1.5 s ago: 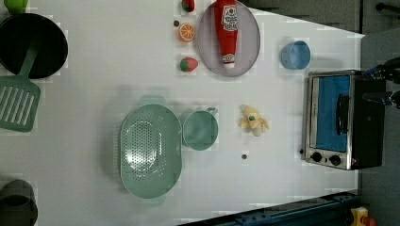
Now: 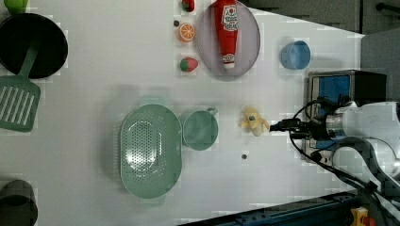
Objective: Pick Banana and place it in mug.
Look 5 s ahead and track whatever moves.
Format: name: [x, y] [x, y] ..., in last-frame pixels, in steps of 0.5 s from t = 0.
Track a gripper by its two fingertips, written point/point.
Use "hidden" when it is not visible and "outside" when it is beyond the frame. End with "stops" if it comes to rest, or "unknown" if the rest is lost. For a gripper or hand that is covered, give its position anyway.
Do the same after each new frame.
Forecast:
yellow peeled toy banana: [253, 121] [253, 121] [253, 121] [253, 117] [287, 111] [310, 118] [278, 129] [234, 135] [219, 127] [208, 125] [197, 132]
black robot gripper: [269, 129]/[272, 127] [257, 129]/[261, 127] [249, 128]/[254, 126] [248, 125]/[252, 123] [281, 120]/[285, 118] [303, 130]/[306, 127] [270, 141]/[274, 138] [225, 147]/[230, 144] [210, 138]/[216, 133] [200, 131]/[206, 126] [227, 139]/[210, 119]

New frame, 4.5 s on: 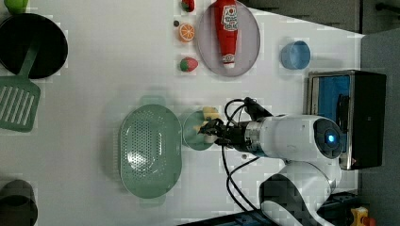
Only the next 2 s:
yellow peeled toy banana: [208, 125] [197, 132] stops
black robot gripper: [199, 131]/[206, 126] [224, 139]/[207, 119] [283, 138]/[259, 115] outside outside

